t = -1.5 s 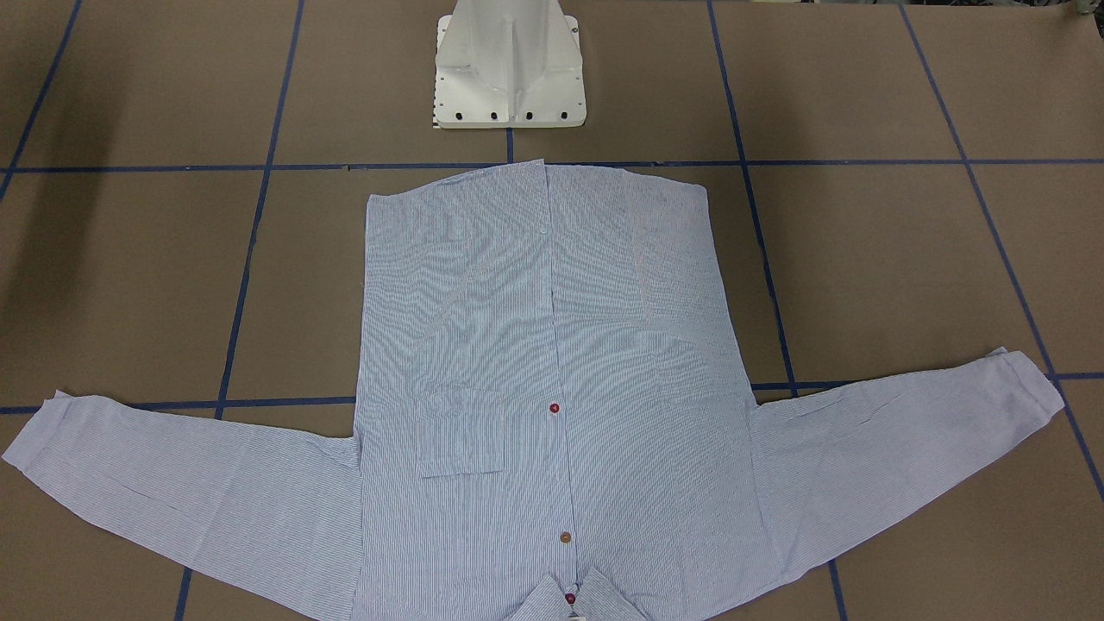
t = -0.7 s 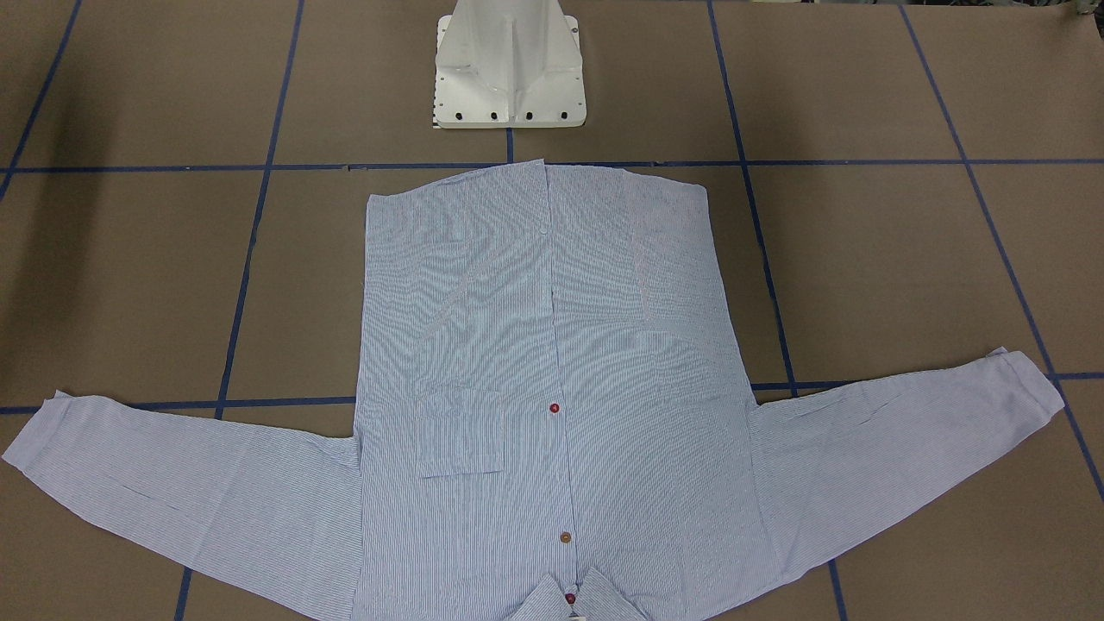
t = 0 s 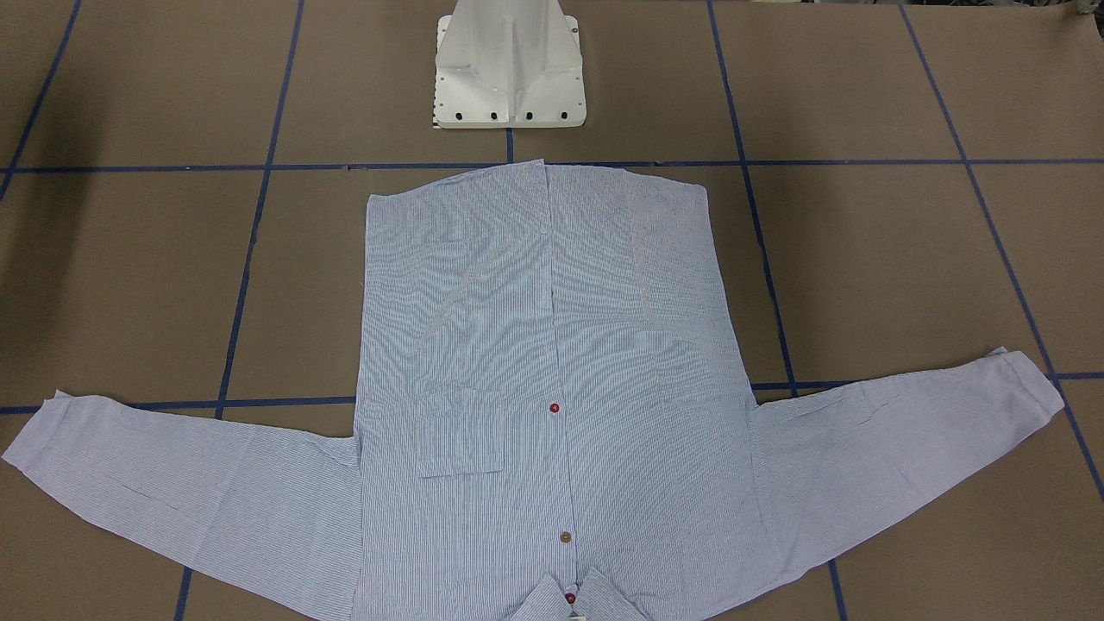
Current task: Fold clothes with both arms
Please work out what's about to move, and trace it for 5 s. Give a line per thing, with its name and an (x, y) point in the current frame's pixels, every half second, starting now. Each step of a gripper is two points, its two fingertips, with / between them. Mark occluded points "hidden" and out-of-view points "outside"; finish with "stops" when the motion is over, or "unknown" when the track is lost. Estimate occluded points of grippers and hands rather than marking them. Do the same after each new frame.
light blue striped shirt: (543, 426) (543, 426) (543, 426) (543, 426) (543, 426) (543, 426) (543, 426) (544, 426) (557, 426) (573, 425) (591, 421)
robot's right gripper: outside outside (20, 363)/outside (76, 390)/(18, 392) (74, 398)/(26, 397) (74, 405)/(36, 404) (69, 414)/(57, 413) (60, 415)/(59, 415) (89, 430)/(88, 430) (317, 443)/(316, 443) (523, 412)/(522, 412)

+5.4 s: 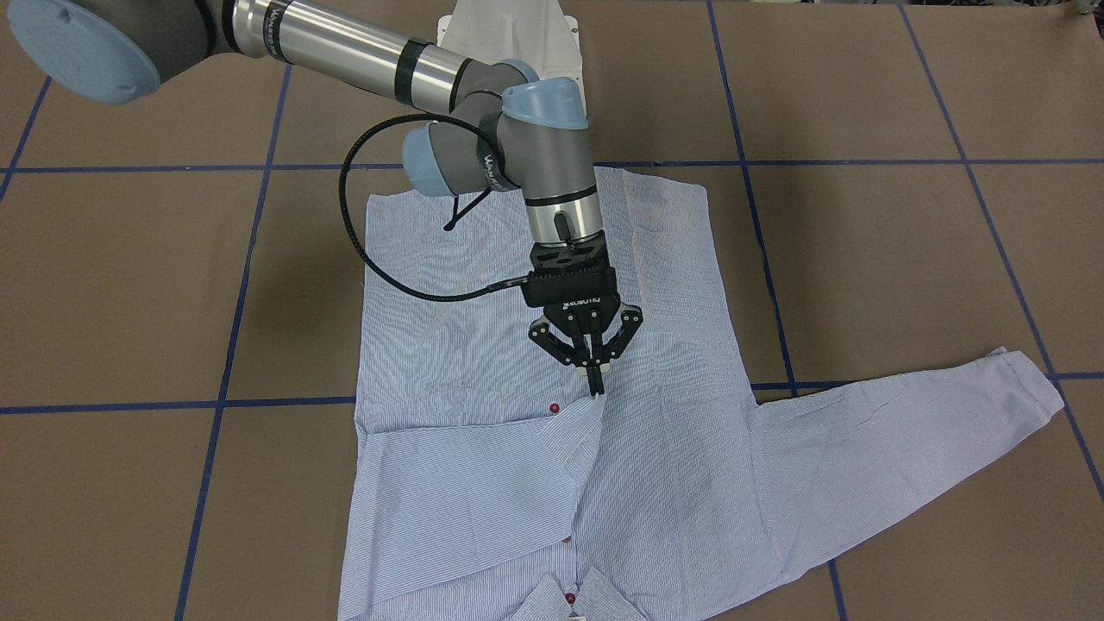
robot's left gripper: outside outside outside outside outside/(1089, 325) (1102, 356)/(1043, 343) (1050, 366)/(998, 357) (1039, 370)/(993, 363) (1024, 372)/(1002, 369) (1012, 366)/(1011, 366) (976, 365)/(976, 365)
robot's right gripper: (598, 395)/(597, 395) (643, 364)/(620, 362) (644, 372)/(572, 358) (496, 410)/(408, 405) (227, 377)/(124, 392) (119, 346)/(10, 368) (110, 343)/(2, 364) stops

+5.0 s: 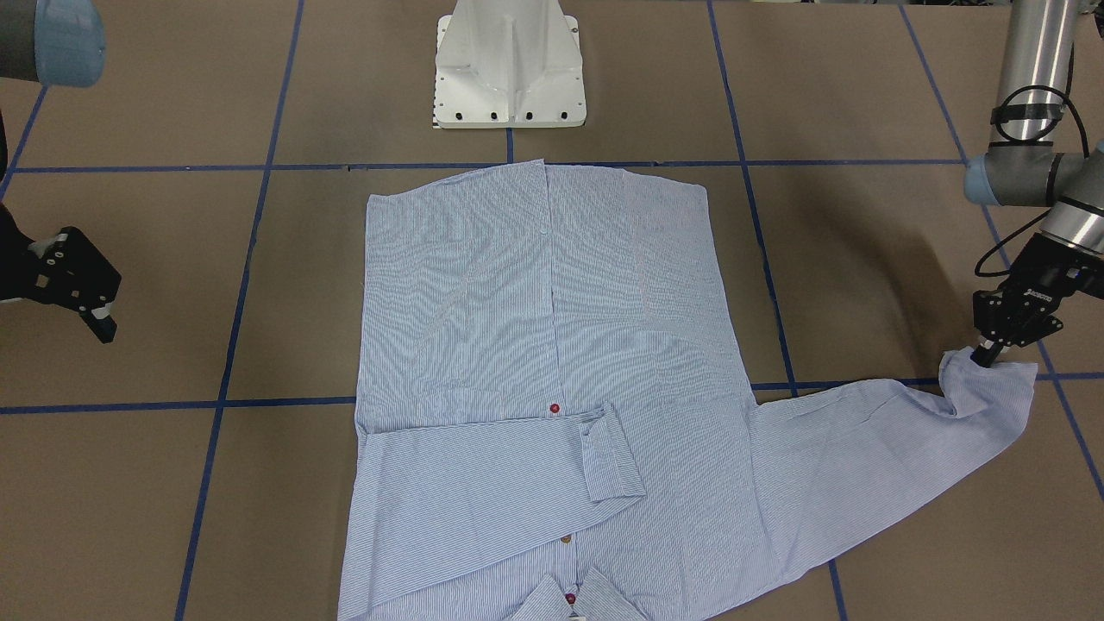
light blue striped shirt: (604, 417) (589, 415) (575, 413) (564, 412) stops
robot's left gripper: (975, 366)/(975, 365) (908, 427)/(907, 427) (680, 446)/(679, 446) (539, 411)/(539, 411) (485, 377)/(485, 377) (470, 364)/(456, 357) (512, 372)/(451, 344) (544, 355)/(488, 319) (575, 328)/(518, 290) (584, 315)/(528, 275) (603, 307)/(546, 267)
robot's right gripper: (109, 337)/(0, 358) (108, 334)/outside (107, 333)/outside (107, 333)/outside (106, 334)/outside (104, 335)/outside (118, 332)/(14, 347) (105, 323)/outside (90, 321)/outside (88, 320)/outside (102, 294)/outside

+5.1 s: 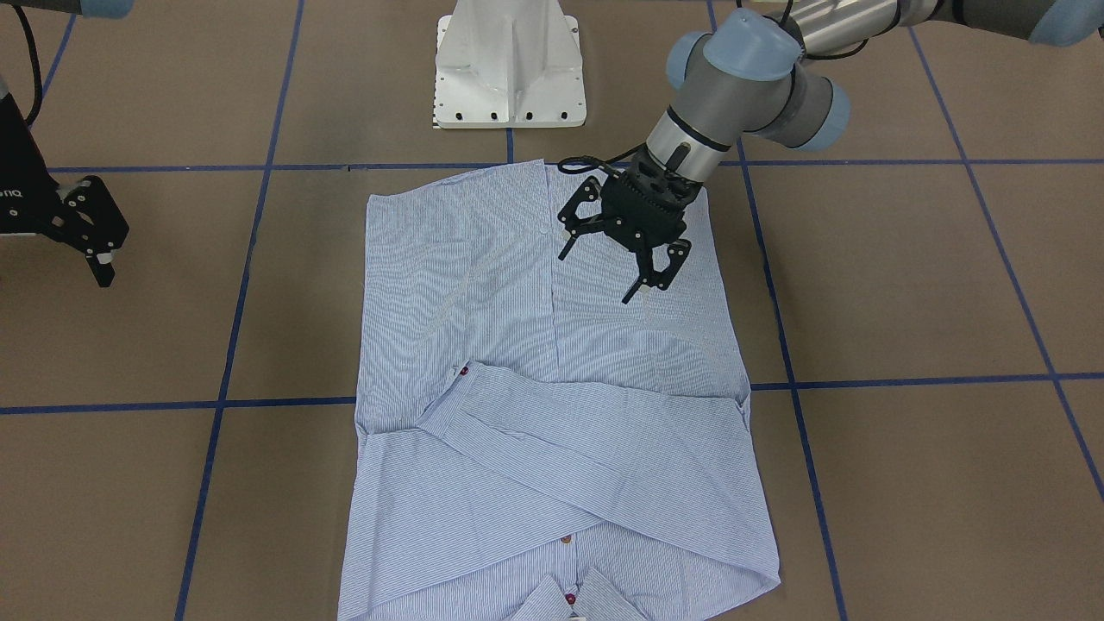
robot's left gripper: (622, 299)/(565, 260) (682, 266)/(626, 229) (731, 221)/(675, 193) (699, 195)/(647, 177) (713, 194)/(667, 183) (719, 200)/(673, 191) (719, 202)/(674, 193) (709, 196)/(670, 189) (704, 195)/(671, 190) (688, 194)/(687, 194) (679, 182)/(679, 182)
robot's right gripper: (105, 283)/outside (146, 241)/(58, 241) (259, 181)/(188, 180) (319, 149)/(253, 150) (322, 146)/(257, 147) stops

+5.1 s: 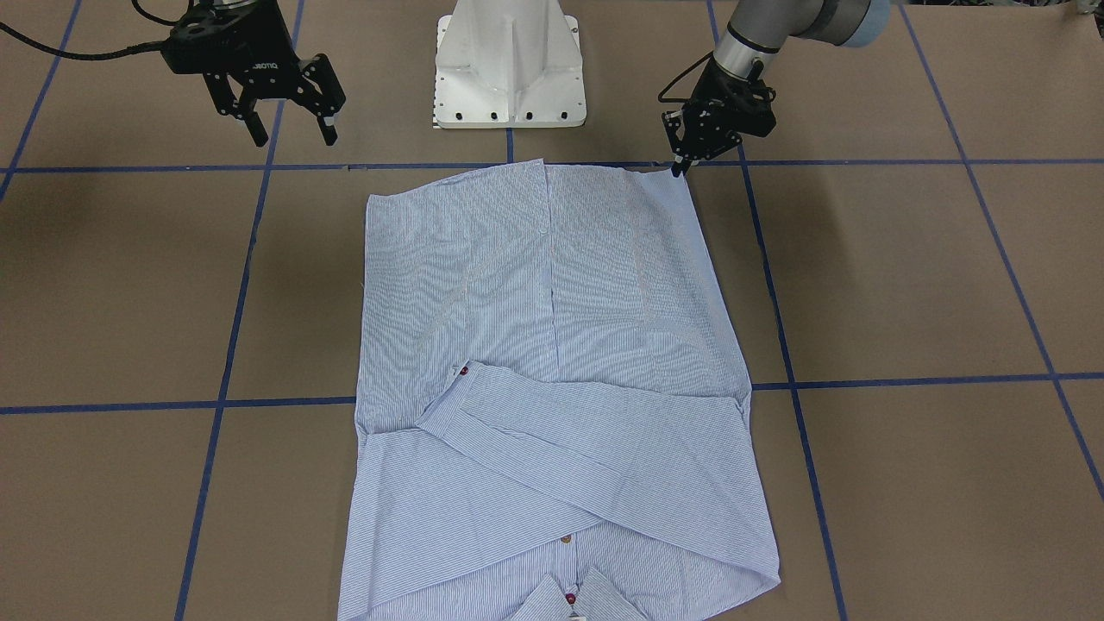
light blue striped shirt: (555, 409) (555, 409) (554, 409) (554, 409) (554, 409) (554, 409) (554, 409) (554, 409) (554, 409) (545, 367) (536, 334)
robot's left gripper: (675, 176)/(674, 176) (664, 167)/(663, 167) (662, 169)/(661, 169) (663, 171)/(662, 171) (663, 171)/(662, 171) (664, 171)/(663, 170) (665, 170)/(664, 170) (664, 169)/(664, 168) (662, 168)/(662, 168) (655, 139)/(654, 138) (670, 29)/(669, 29)
robot's right gripper: (331, 145)/(268, 146) (334, 161)/(276, 163) (351, 200)/(312, 199) (365, 212)/(342, 210) (376, 201)/(354, 199) (381, 197)/(360, 196) (381, 203)/(365, 202) (386, 206)/(373, 205) (384, 204)/(383, 204) (380, 168)/(378, 168) (327, 58)/(326, 58)

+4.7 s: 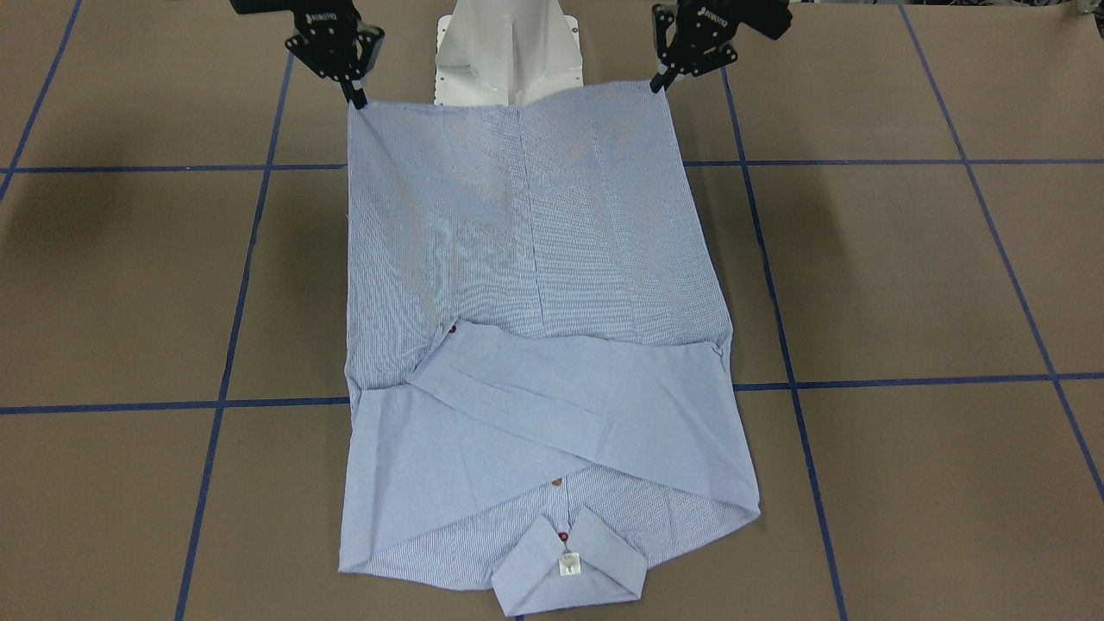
light blue striped shirt: (540, 347) (532, 323) (525, 303) (531, 351) (532, 364) stops
robot's left gripper: (655, 92)/(655, 91) (676, 46)/(675, 46) (656, 173)/(655, 173) (699, 246)/(698, 245) (718, 314)/(717, 314) (718, 377)/(717, 377) (724, 387)/(723, 387) (789, 384)/(736, 364) (795, 313)/(738, 286) (742, 276)/(694, 254) (722, 269)/(682, 255)
robot's right gripper: (361, 110)/(359, 110) (327, 69)/(325, 69) (334, 160)/(332, 160) (328, 269)/(326, 268) (363, 372)/(361, 371) (356, 419)/(354, 418) (350, 427)/(346, 426) (376, 419)/(324, 413) (373, 414)/(304, 408) (367, 414)/(299, 408) (362, 418)/(293, 411)

